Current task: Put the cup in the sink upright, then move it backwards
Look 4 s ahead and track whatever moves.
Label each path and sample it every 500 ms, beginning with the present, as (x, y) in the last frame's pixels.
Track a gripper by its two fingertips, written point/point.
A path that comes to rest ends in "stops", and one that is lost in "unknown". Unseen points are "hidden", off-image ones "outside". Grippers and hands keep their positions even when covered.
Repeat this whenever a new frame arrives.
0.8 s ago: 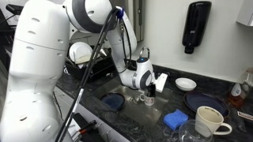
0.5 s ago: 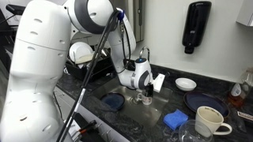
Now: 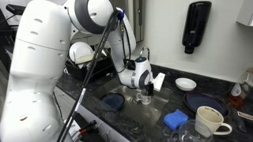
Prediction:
gripper: (152, 95)/(152, 95) (157, 93)/(157, 93) (153, 91)/(153, 91) (144, 84)/(144, 84) (139, 80)/(139, 81) (140, 79)/(139, 81) (133, 66)/(133, 71) (125, 60)/(130, 66) (114, 61)/(121, 65)

